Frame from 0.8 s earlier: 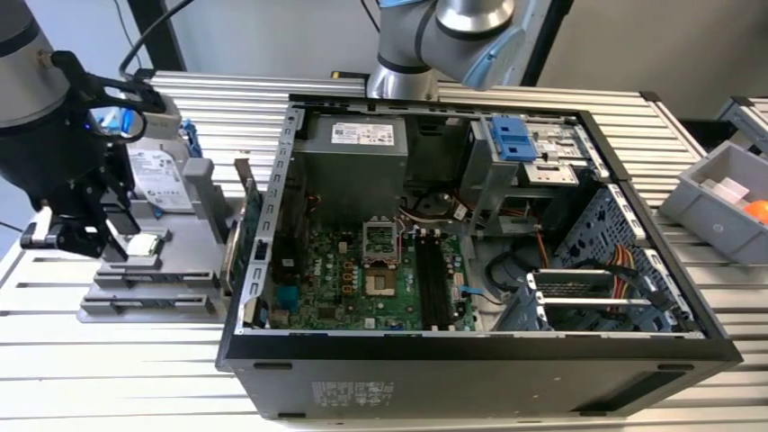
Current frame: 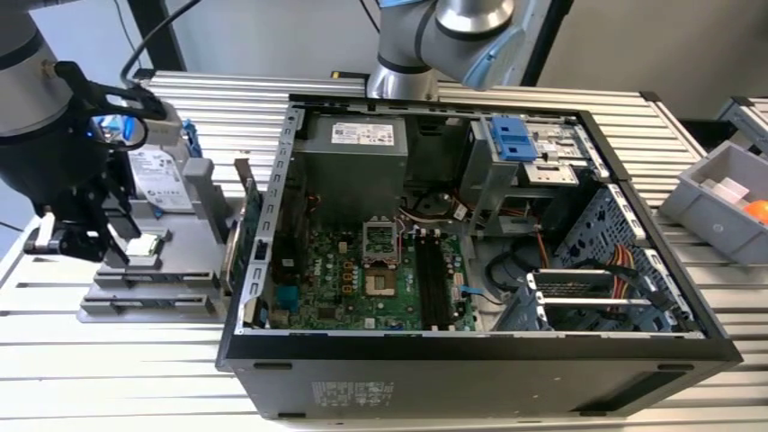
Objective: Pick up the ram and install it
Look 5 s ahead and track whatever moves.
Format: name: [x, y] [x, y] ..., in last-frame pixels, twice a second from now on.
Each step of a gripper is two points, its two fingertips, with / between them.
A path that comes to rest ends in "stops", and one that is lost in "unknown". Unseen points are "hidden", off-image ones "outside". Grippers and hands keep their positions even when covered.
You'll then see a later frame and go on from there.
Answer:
black robot gripper: [128, 262]/[140, 234] [130, 265]/[141, 237] [131, 268]/[142, 240] [132, 271]/[143, 243] [133, 274]/[144, 246] [134, 277]/[145, 249] [135, 281]/[147, 252] [136, 284]/[147, 255] [137, 288]/[148, 259] [138, 292]/[149, 263] [139, 296]/[150, 267]

